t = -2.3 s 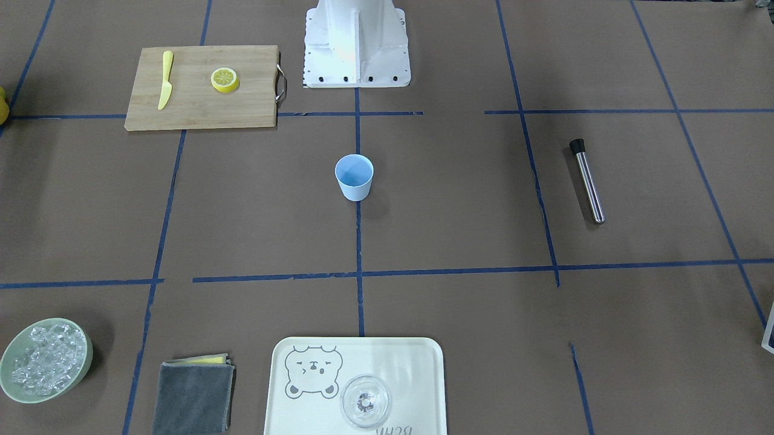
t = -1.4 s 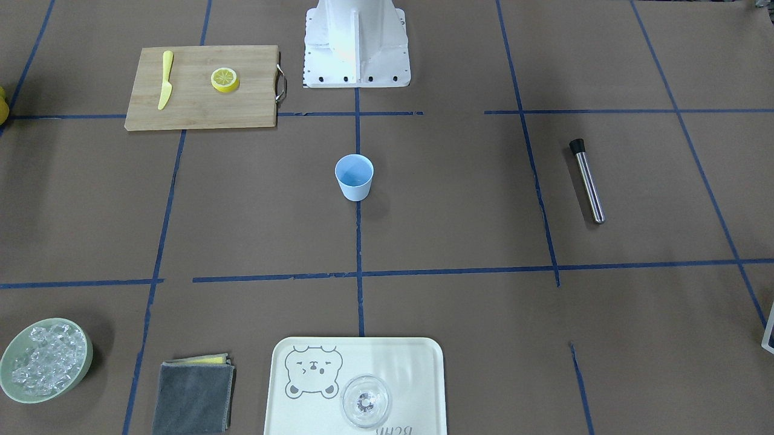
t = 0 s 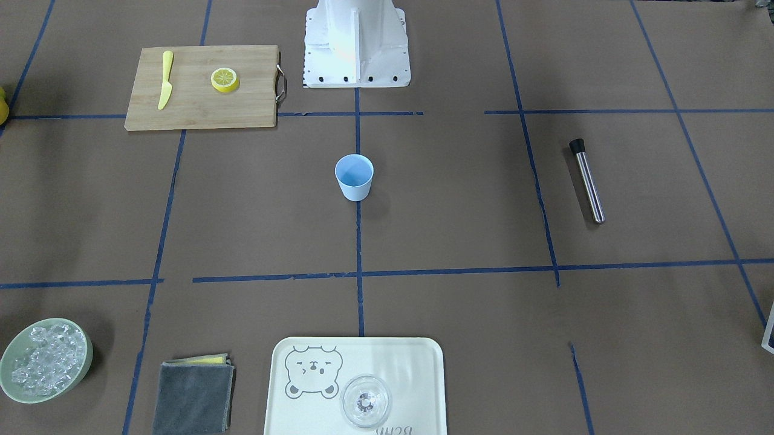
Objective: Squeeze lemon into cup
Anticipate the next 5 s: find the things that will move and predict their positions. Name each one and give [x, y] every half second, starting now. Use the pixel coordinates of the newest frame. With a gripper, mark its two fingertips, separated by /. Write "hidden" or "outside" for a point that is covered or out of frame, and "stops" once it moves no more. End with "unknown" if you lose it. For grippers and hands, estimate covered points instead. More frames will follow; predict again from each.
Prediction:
robot's right gripper: outside [93, 138]/[51, 146] [196, 107]/[159, 110] [229, 72]/[192, 73] [231, 68]/[194, 68] [240, 75]/[204, 74] [240, 80]/[204, 78] [239, 81]/[208, 80] stops

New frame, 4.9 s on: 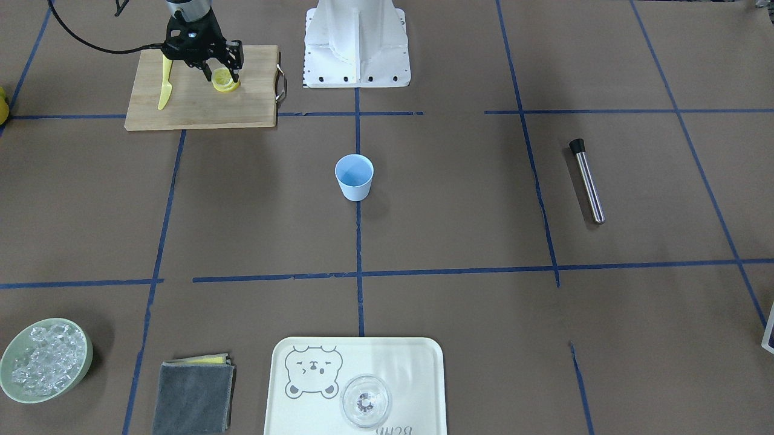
lemon slice: [223, 76] [220, 73] [232, 76] [272, 92] [312, 109] [342, 136] [352, 157] [353, 174] stops
robot's left gripper: outside outside outside outside outside outside outside/[772, 108] outside/[771, 108] outside/[770, 108] outside/[745, 119] [693, 152]/[656, 137]
robot's right gripper: [234, 80]/[211, 79] [233, 75]/[209, 74] [238, 78]/[215, 76] [276, 89]/[252, 87] [328, 114]/[303, 112] [362, 141]/[337, 137] [367, 164]/[341, 160] [369, 170]/[342, 166] [371, 170]/[339, 164] [343, 158]/[302, 153] [262, 153]/[219, 151]

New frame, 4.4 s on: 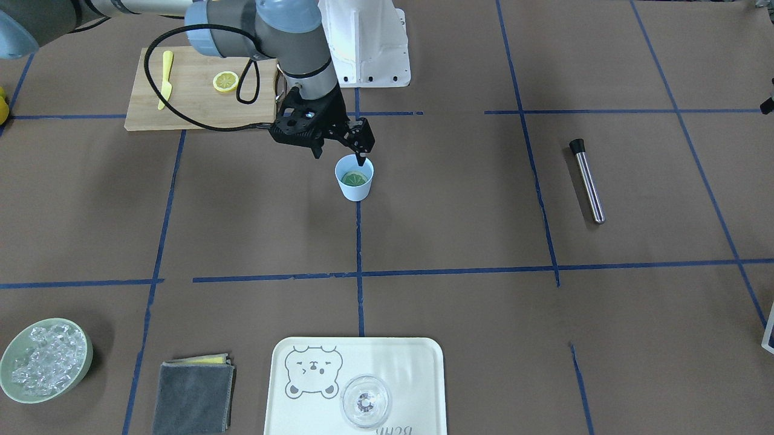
steel muddler with black tip: [587, 180] [587, 180] [587, 180] [587, 180] [587, 180] [585, 181] [581, 180] [560, 171] [539, 161] [509, 141] [464, 124]
robot's left gripper: outside/[761, 114] [709, 150]/[671, 133] [668, 164]/[630, 158] [620, 180]/[587, 182] [601, 188]/[572, 190] [595, 190]/[569, 191] [587, 190]/[571, 190] [585, 195]/[574, 194] [556, 178]/[543, 175] [514, 152]/[499, 146] [478, 128]/[462, 119]
robot's right gripper: [359, 163]/[319, 156] [285, 151]/[243, 149] [203, 159]/[157, 158] [144, 165]/[94, 166] [135, 162]/[86, 165] [136, 161]/[88, 163] [137, 160]/[89, 163] [136, 163]/[88, 165] stops

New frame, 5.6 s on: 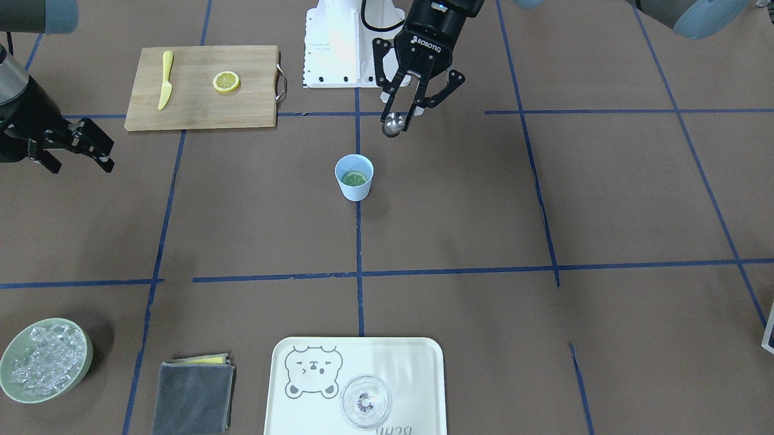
steel muddler with black tip: [393, 123] [373, 145] [358, 162] [353, 168] [348, 170] [344, 162] [341, 154] [353, 155] [381, 160] [495, 182] [567, 179]
robot's left gripper: [401, 132]/[384, 124] [377, 155]/[360, 149] [361, 163]/[345, 159] [355, 171]/[340, 166] [353, 174]/[339, 171] [353, 175]/[339, 171] [346, 161]/[332, 156] [336, 136]/[320, 129] [381, 165]/[365, 157] [498, 187]/[484, 181] [576, 185]/[563, 184]
robot's right gripper: [110, 168]/[60, 169] [82, 163]/[33, 165] [77, 162]/[27, 165] [76, 162]/[27, 165] [76, 162]/[27, 165] [77, 162]/[27, 164] [77, 161]/[27, 164] [73, 161]/[24, 163] [68, 161]/[18, 164] [62, 165]/[12, 168] [50, 167]/outside

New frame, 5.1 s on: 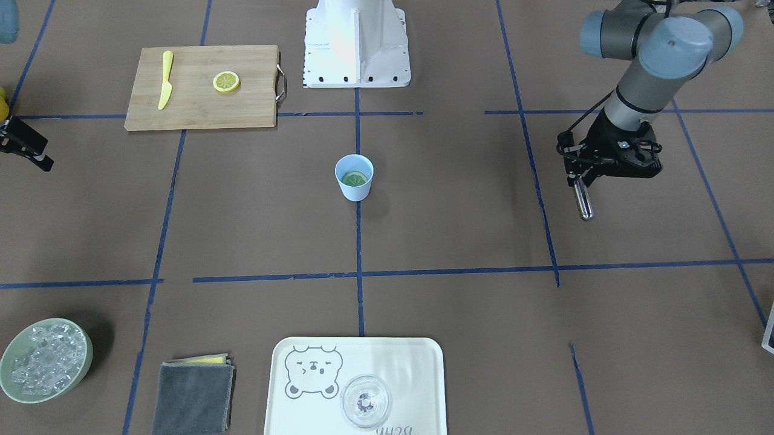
steel muddler with black tip: [577, 179] [584, 180] [592, 182] [592, 183] [590, 185] stops
robot's left gripper: [581, 185]/[568, 184] [601, 189]/[588, 190] [601, 190]/[589, 191] [596, 193]/[584, 193] [594, 194]/[581, 194] [594, 193]/[580, 194] [599, 191]/[575, 192] [636, 187]/[592, 185] [759, 167]/[709, 156] outside outside
robot's right gripper: [49, 167]/outside [49, 165]/outside [49, 163]/[0, 166] [50, 162]/[1, 165] [50, 161]/[1, 165] [51, 161]/[1, 165] [51, 162]/[1, 165] [32, 167]/outside outside outside outside

